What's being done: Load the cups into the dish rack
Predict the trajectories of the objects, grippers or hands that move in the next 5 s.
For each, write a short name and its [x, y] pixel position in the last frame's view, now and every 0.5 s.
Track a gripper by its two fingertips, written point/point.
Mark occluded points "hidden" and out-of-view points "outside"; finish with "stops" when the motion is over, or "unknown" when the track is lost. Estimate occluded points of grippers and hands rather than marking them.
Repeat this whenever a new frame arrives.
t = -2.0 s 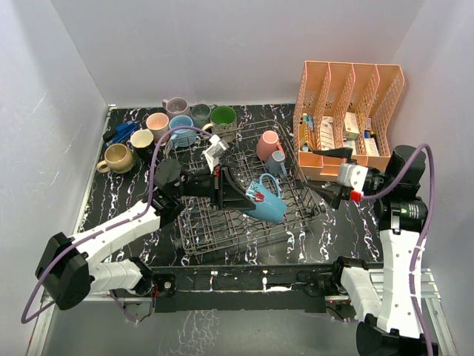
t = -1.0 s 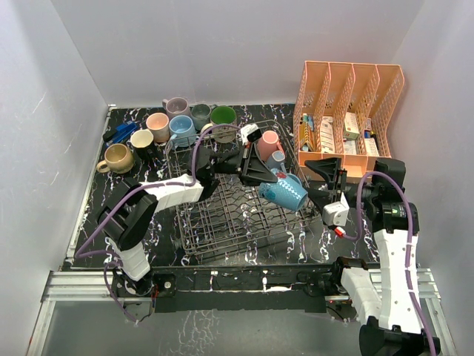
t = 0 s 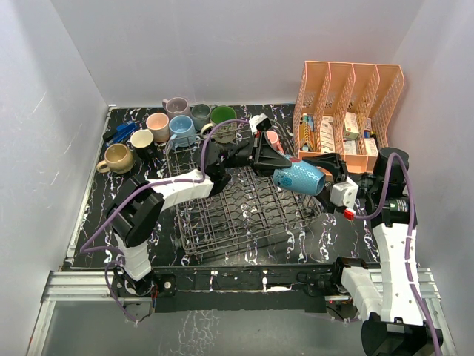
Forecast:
blue floral mug: [299, 177] [297, 181] [296, 184] [295, 183] [295, 175] [283, 171] [270, 176] [273, 181] [280, 180] stops
robot's left gripper: [294, 166]/[293, 165] [293, 167]/[292, 166] [295, 171]/[291, 161] [264, 165]/[258, 151] [228, 169]/[225, 164] [167, 184]/[188, 177] [159, 197]/[182, 188] stops
robot's right gripper: [297, 182]/[301, 160] [300, 175]/[301, 170] [299, 182]/[300, 176] [299, 185]/[300, 179] [299, 182]/[300, 177] [293, 178]/[294, 174] [276, 188]/[278, 184] [283, 191]/[285, 188] [288, 189]/[291, 187] stops

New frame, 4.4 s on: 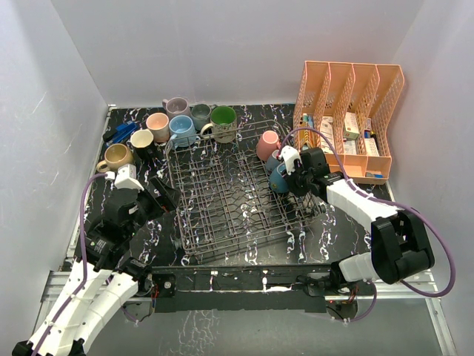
robot's left gripper: [157, 200]/[180, 191] [158, 200]/[180, 191] [158, 200]/[180, 191] [159, 200]/[181, 191] [159, 194]/[181, 185] [163, 174]/[190, 169] [143, 157]/[168, 150] [126, 152]/[146, 141] [119, 156]/[141, 153] [121, 156]/[137, 156] [120, 156]/[137, 155]

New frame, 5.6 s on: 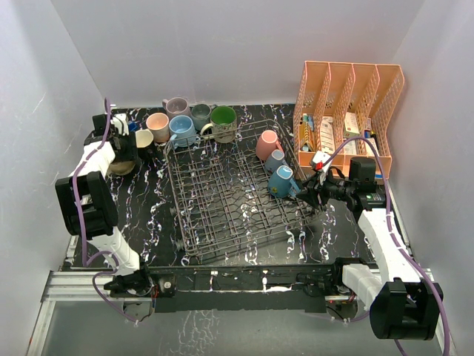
round tan mug: [119, 161] [119, 165] [117, 167] [122, 169] [127, 172] [154, 169] [209, 168] [255, 174] [273, 162] [287, 155] [298, 155]
robot's left gripper: [126, 160]/[137, 158] [129, 165]/[137, 164] [128, 171]/[132, 170] [128, 171]/[131, 171] [127, 168]/[129, 167] [155, 159]/[156, 157] [214, 160]/[214, 160] [264, 172]/[264, 172] [277, 161]/[277, 162] [292, 155]/[291, 155] [300, 155]/[299, 155]
robot's right gripper: [296, 194]/[302, 184] [296, 194]/[302, 184] [296, 194]/[302, 184] [296, 196]/[302, 185] [296, 196]/[302, 185] [293, 199]/[298, 189] [293, 201]/[296, 190] [293, 199]/[296, 187] [291, 204]/[294, 186] [291, 191]/[293, 177] [292, 182]/[290, 175]

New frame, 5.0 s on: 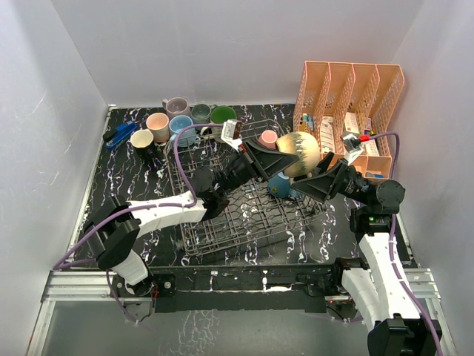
round tan mug: [298, 155] [299, 155] [299, 156] [298, 158] [298, 160] [293, 164] [289, 162] [286, 169] [278, 180] [276, 190] [279, 195]
robot's left gripper: [299, 155]/[299, 155] [301, 154]/[301, 154] [298, 154]/[297, 154] [280, 161]/[279, 166] [256, 171]/[259, 176] [231, 175]/[243, 181] [216, 182]/[236, 185] [209, 182]/[229, 185] [208, 182]/[228, 185] stops
robot's right gripper: [292, 182]/[290, 175] [291, 178]/[290, 176] [290, 180]/[290, 179] [290, 182]/[290, 181] [290, 184]/[290, 183] [288, 188]/[288, 187] [289, 183]/[290, 181] [290, 188]/[291, 186] [285, 199]/[287, 196] [286, 205]/[288, 202] [295, 210]/[296, 206]

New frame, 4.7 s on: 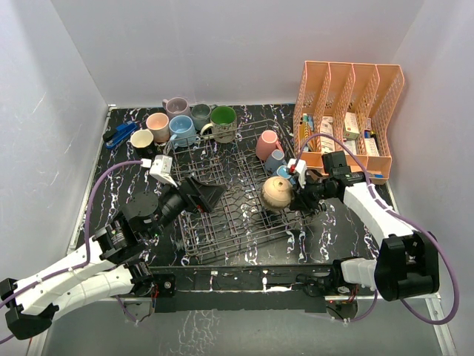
round tan mug: [278, 194] [280, 196] [283, 199] [285, 202] [289, 203] [292, 205] stops
robot's left gripper: [206, 183]/[226, 185] [205, 184]/[225, 185] [205, 183]/[225, 185] [205, 184]/[226, 185] [204, 184]/[225, 185] [204, 184]/[224, 186] [204, 184]/[224, 186] [205, 185]/[225, 186] [208, 187]/[229, 188] [209, 181]/[233, 182] [181, 146]/[205, 141]
robot's right gripper: [289, 207]/[291, 204] [298, 210]/[300, 206] [301, 210]/[302, 206] [302, 210]/[303, 206] [302, 211]/[303, 206] [302, 210]/[305, 198] [284, 201]/[285, 196] [276, 208]/[276, 205] [282, 207]/[283, 205] [283, 198]/[284, 194] [290, 181]/[295, 169]

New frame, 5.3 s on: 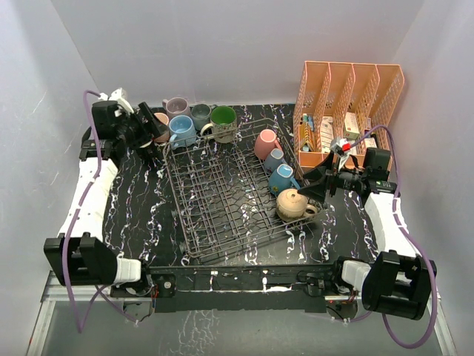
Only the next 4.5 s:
black mug with cream interior: [144, 145] [144, 145] [144, 145] [144, 145] [144, 145] [144, 146] [141, 150] [137, 158] [138, 168] [158, 170]
robot's left gripper: [150, 137]/[167, 128] [142, 135]/[157, 127] [134, 135]/[147, 129] [148, 136]/[158, 134] [147, 137]/[156, 137] [150, 138]/[153, 138] [149, 141]/[151, 140] [142, 152]/[143, 152] [139, 165]/[141, 164] [157, 164]/[158, 163]
robot's right gripper: [298, 189]/[303, 175] [298, 189]/[303, 174] [298, 189]/[303, 174] [298, 189]/[303, 174] [298, 189]/[303, 174] [298, 189]/[303, 174] [298, 189]/[303, 174] [298, 189]/[303, 175] [297, 191]/[302, 176] [297, 199]/[301, 181]

